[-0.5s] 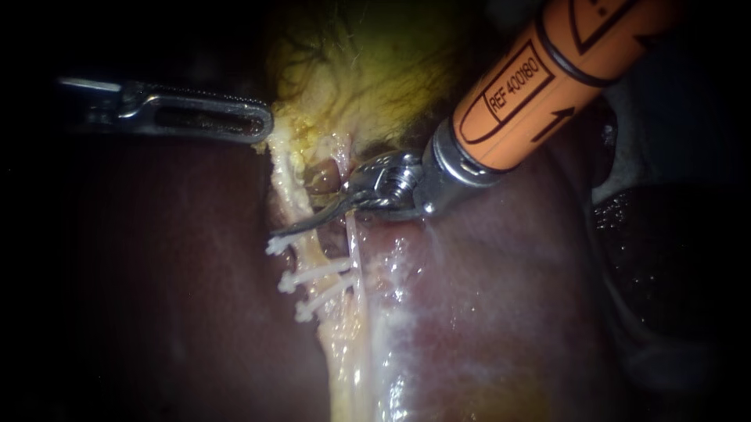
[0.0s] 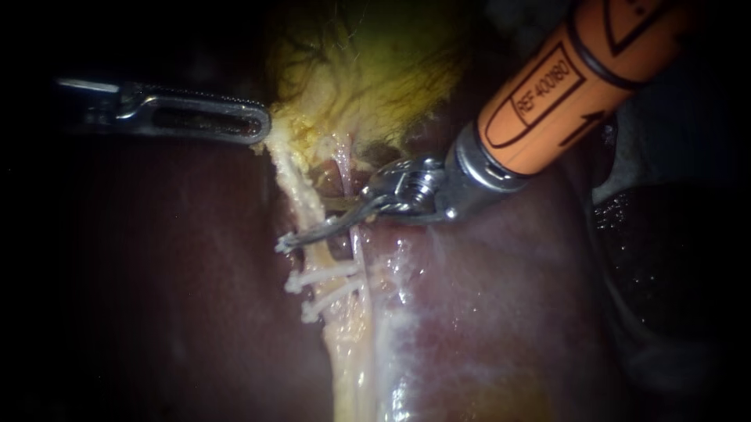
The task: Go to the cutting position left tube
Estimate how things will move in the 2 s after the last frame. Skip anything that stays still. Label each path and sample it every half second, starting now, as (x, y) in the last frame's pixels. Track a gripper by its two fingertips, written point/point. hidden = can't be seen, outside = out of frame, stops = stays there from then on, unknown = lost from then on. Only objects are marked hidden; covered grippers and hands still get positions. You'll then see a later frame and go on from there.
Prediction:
pale yellow tube: (322, 258) (314, 260) (309, 260) stops
right gripper: (285, 249)/(318, 203) (289, 274)/(304, 226) (286, 288)/(299, 240) (277, 293)/(301, 248) (272, 297)/(302, 252)

